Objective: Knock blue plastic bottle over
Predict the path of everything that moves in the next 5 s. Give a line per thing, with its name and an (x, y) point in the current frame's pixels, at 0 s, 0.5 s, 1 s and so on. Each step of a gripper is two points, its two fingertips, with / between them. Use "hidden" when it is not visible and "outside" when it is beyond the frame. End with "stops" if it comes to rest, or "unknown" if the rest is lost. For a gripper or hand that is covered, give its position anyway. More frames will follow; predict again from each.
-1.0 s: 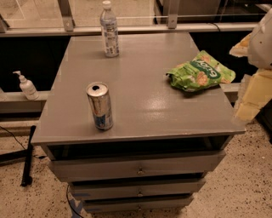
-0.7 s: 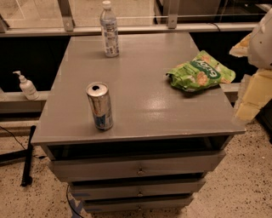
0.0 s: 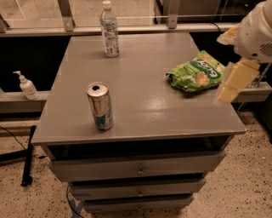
clear plastic bottle with blue-white label: (110, 31) (110, 31) (110, 31) (110, 31) (110, 31) (110, 31) (110, 31) (110, 31) (106, 31) (109, 30) (117, 23)
robot gripper with yellow fingers: (219, 103)/(218, 40) (181, 73)/(188, 17) (164, 59)/(175, 7) (157, 53)/(171, 4) (152, 52)/(168, 4) (128, 48)/(148, 12) (112, 45)/(133, 17) (99, 42)/(119, 21) (94, 37)/(101, 31) (99, 35)/(104, 29) (108, 30)/(111, 24)

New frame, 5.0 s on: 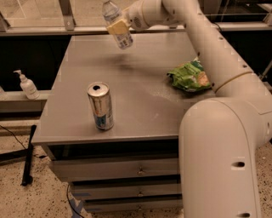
clear plastic bottle with blue-white label: (117, 23) (129, 20) (136, 32) (134, 49) (131, 59) (129, 65) (127, 70) (123, 61) (120, 52) (119, 47) (118, 39)
robot gripper with yellow fingers: (108, 30)/(111, 24) (122, 29)/(123, 23) (131, 43)/(130, 34) (131, 60)/(129, 49) (132, 68)/(127, 54) (133, 72)/(126, 53) (133, 76)/(124, 52) (139, 75)/(128, 37) (148, 71)/(140, 30) (166, 74)/(170, 28) (176, 81)/(191, 34)

